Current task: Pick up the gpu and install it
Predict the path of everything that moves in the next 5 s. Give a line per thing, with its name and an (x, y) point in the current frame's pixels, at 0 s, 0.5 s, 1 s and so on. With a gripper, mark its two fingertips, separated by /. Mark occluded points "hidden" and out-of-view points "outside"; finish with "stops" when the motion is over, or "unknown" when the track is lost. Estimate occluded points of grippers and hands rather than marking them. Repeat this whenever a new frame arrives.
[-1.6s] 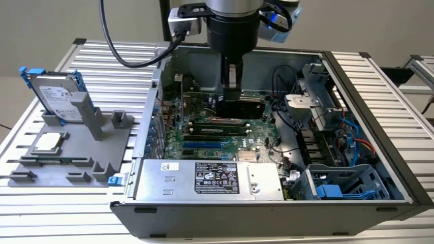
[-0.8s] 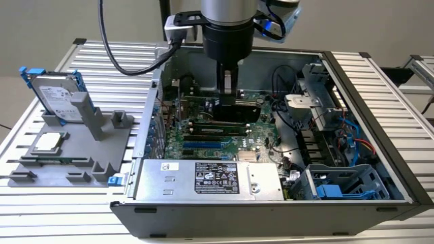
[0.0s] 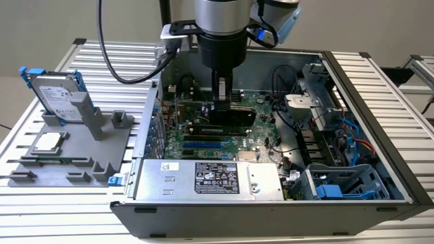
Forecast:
graphics card: (216, 115) (213, 117) (211, 118) (210, 119) (209, 121) (209, 123) stops
gripper: (222, 111)/(222, 111) (219, 114)/(219, 114) (218, 115)/(218, 115) (217, 117)/(217, 117) (216, 119)/(216, 119) (215, 120)/(215, 120) stops

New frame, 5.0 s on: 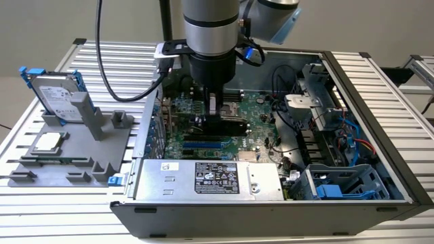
graphics card: (207, 125) (206, 126) (204, 128) (203, 129) (202, 130) (201, 131) (200, 132) (200, 133) (199, 134) stops
gripper: (214, 122)/(214, 122) (212, 123)/(212, 123) (210, 124)/(210, 124) (210, 125)/(210, 125) (210, 126)/(210, 126) (209, 128)/(209, 128) (209, 129)/(209, 129) (207, 130)/(207, 130) (206, 131)/(206, 131) (205, 133)/(205, 133) (205, 135)/(205, 135)

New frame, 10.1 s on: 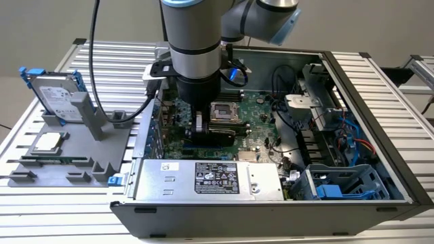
gripper: (204, 136)/(204, 136) (203, 136)/(203, 136) (203, 137)/(203, 137) (202, 138)/(202, 138) (202, 139)/(202, 139) (202, 139)/(202, 139) (202, 135)/(202, 142) (203, 121)/(201, 152) (203, 118)/(201, 149) (203, 111)/(202, 142) (203, 111)/(202, 136)

